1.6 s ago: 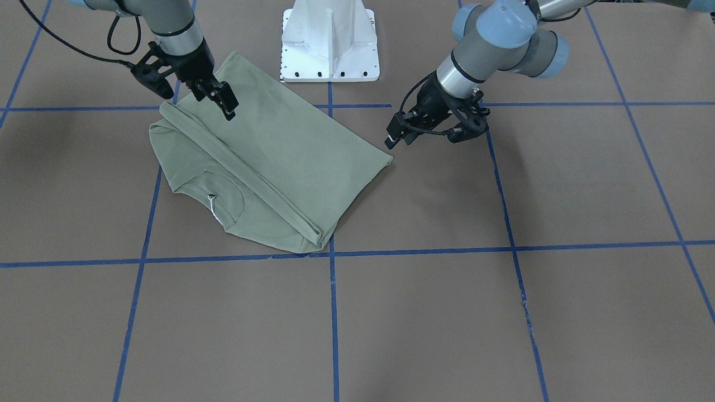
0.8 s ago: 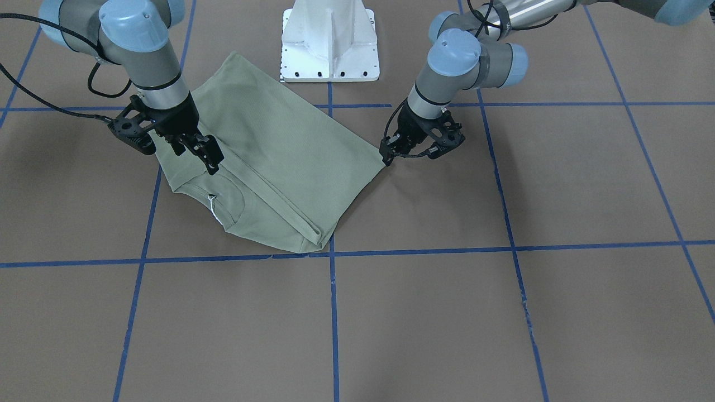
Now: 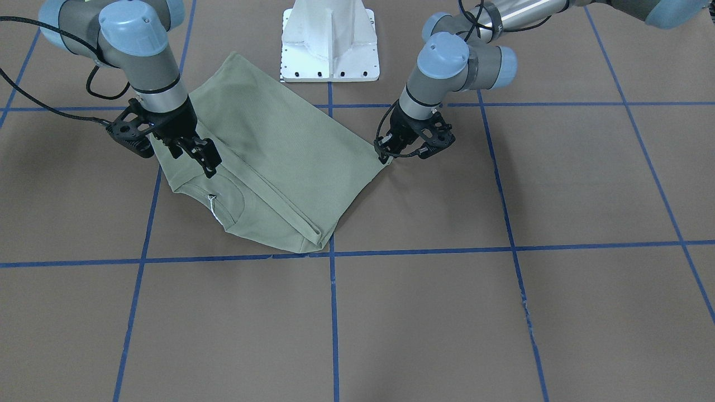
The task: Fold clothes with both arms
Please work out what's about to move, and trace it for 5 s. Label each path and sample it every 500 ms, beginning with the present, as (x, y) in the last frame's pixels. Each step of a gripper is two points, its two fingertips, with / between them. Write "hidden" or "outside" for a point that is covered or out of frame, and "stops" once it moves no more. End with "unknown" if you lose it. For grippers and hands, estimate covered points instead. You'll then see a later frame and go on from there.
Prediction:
olive green T-shirt: (266, 160) (276, 167) (288, 177) (312, 222) (315, 229) (316, 236) stops
robot's left gripper: (393, 157)/(381, 162) (387, 161)/(387, 161) (411, 209)/(410, 209) (410, 301)/(409, 301) (403, 327)/(403, 327) (401, 321)/(393, 324) (418, 291)/(406, 294) (425, 287)/(414, 291) (427, 286)/(415, 290) (426, 286)/(414, 289) (423, 282)/(411, 286)
robot's right gripper: (212, 176)/(181, 158) (212, 175)/(181, 157) (214, 175)/(183, 157) (225, 173)/(193, 156) (240, 172)/(207, 157) (273, 168)/(240, 157) (292, 156)/(256, 150) (300, 150)/(263, 148) (293, 151)/(257, 150) (261, 154)/(223, 154) (227, 147)/(187, 148)

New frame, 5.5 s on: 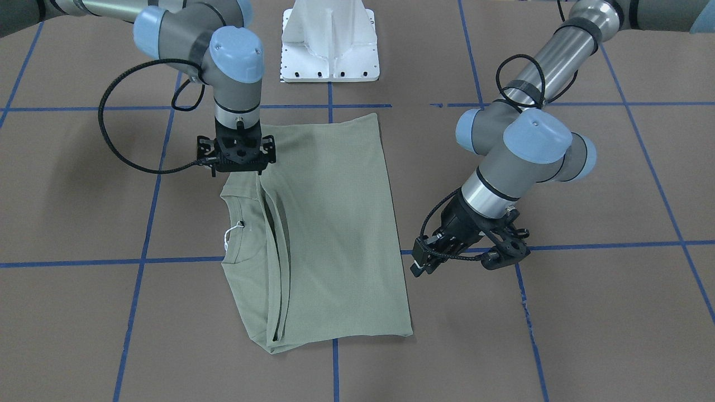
robot's left gripper: (426, 271)/(414, 274) (434, 263)/(422, 265) (436, 264)/(425, 266) (436, 264)/(425, 266) (436, 264)/(424, 266) (438, 264)/(426, 266) (439, 263)/(426, 266) (439, 263)/(426, 266) (439, 263)/(426, 266) (438, 263)/(425, 266) (429, 253)/(417, 257)
robot's right gripper: (260, 175)/(218, 177) (292, 211)/(251, 214) (260, 239)/(218, 242) (212, 249)/(166, 253) (254, 202)/(215, 192) (275, 164)/(247, 147) (272, 150)/(250, 133) (266, 148)/(245, 132) (262, 147)/(244, 133) (256, 140)/(255, 139) (260, 133)/(259, 132)

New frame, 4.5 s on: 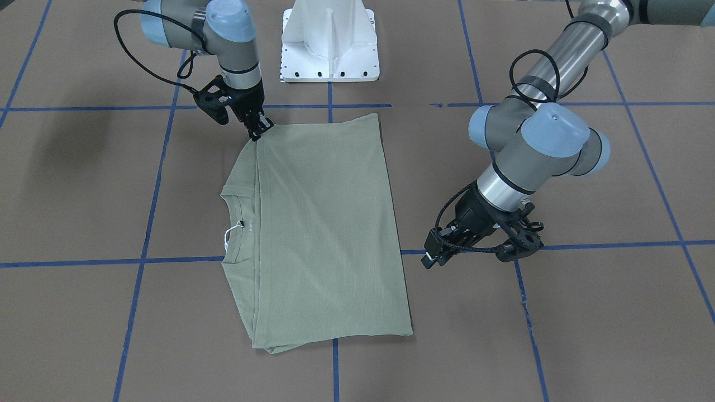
olive green T-shirt: (316, 236) (317, 236) (317, 236) (317, 236) (317, 236) (317, 236) (317, 222) (316, 205) (315, 198) (314, 201) (314, 215)
robot's left gripper: (438, 263)/(425, 266) (428, 252)/(415, 255) (388, 169)/(376, 171) (376, 121)/(364, 124) (381, 123)/(368, 127) (380, 123)/(369, 127) (374, 122)/(374, 122) (380, 100)/(379, 100) (373, 69)/(373, 69) (364, 129)/(363, 129) (388, 191)/(387, 191)
robot's right gripper: (256, 140)/(255, 139) (260, 132)/(259, 132) (262, 129)/(261, 128) (262, 128)/(261, 127) (262, 128)/(261, 128) (261, 129)/(261, 128) (261, 129)/(260, 128) (266, 109)/(265, 109) (257, 87)/(256, 86) (252, 144)/(251, 143) (250, 213)/(249, 212)

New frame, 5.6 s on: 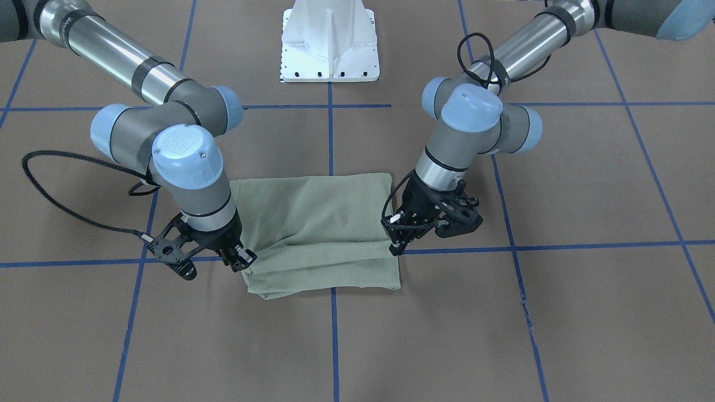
robot's left gripper: (394, 251)/(393, 251) (427, 288)/(413, 290) (472, 284)/(458, 283) (577, 258)/(560, 253) (661, 204)/(637, 198) (714, 192)/(684, 184) outside outside outside outside outside
robot's right gripper: (237, 266)/(233, 263) (203, 312)/(169, 295) (115, 316)/(69, 301) outside outside outside outside outside outside stops

